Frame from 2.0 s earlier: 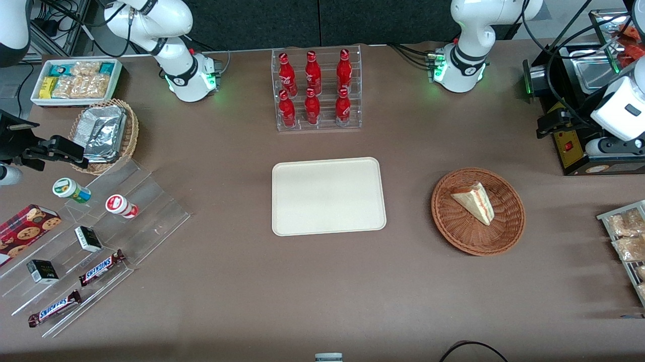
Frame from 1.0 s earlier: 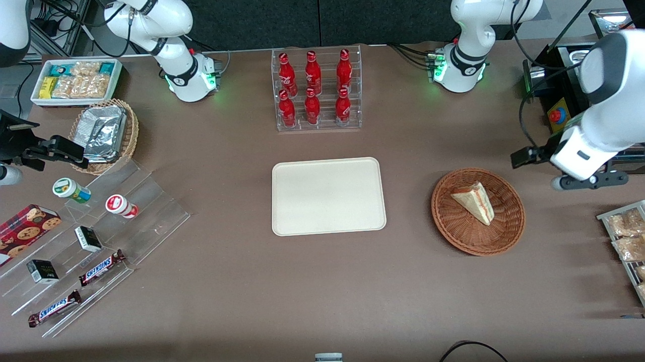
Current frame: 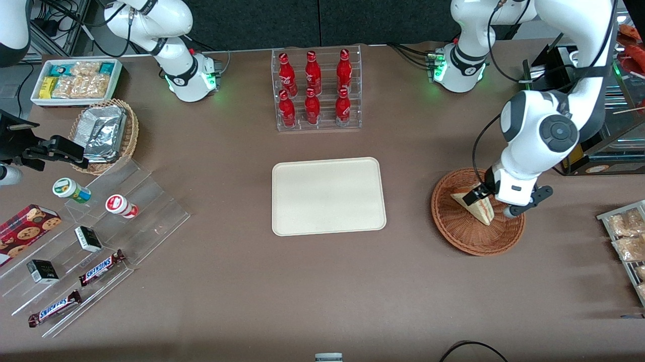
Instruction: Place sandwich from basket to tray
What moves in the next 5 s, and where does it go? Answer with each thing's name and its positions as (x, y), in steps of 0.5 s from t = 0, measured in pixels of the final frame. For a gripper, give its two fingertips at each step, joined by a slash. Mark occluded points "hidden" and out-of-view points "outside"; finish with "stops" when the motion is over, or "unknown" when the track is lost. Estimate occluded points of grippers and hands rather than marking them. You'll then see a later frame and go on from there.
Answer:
triangular sandwich: (476, 202) (476, 202) (476, 202) (476, 202) (476, 202) (476, 203) (479, 201) (485, 197) (471, 195) (417, 196) (364, 196)
gripper: (469, 203)/(492, 188) (466, 200)/(489, 186) (466, 197)/(488, 183) (463, 199)/(485, 185) (461, 200)/(483, 186) (464, 197)/(475, 190) (468, 196)/(472, 193) (489, 186)/(494, 184) (472, 178)/(477, 176) (407, 172)/(412, 171) (353, 175)/(358, 175)

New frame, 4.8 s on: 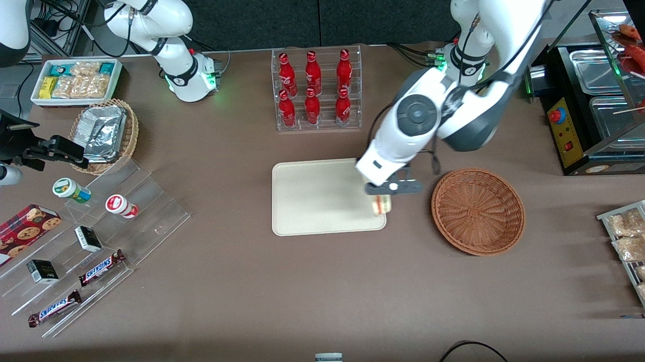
triangular sandwich: (379, 197) (345, 195) (338, 194) (333, 192) stops
gripper: (372, 173)/(377, 173) (342, 174)/(347, 174) (334, 176)/(338, 177) (329, 175)/(334, 176) (329, 176)/(333, 176) (329, 175)/(333, 176) (321, 176)/(342, 179) (321, 178)/(348, 181) (333, 188)/(363, 185) (369, 185)/(403, 177) (434, 177)/(469, 162)

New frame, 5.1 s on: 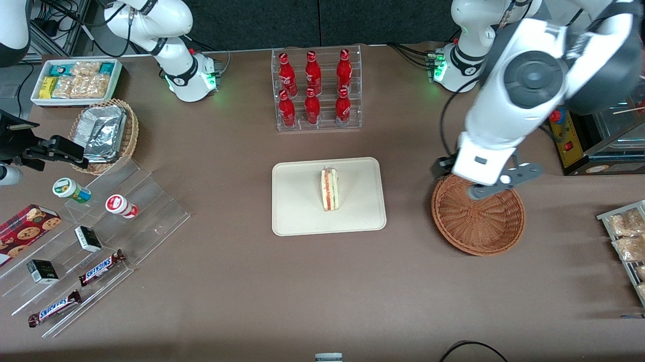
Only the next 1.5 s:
gripper: (443, 176)/(479, 161) (484, 168)/(523, 156) (530, 151)/(570, 145) (542, 125)/(583, 122)

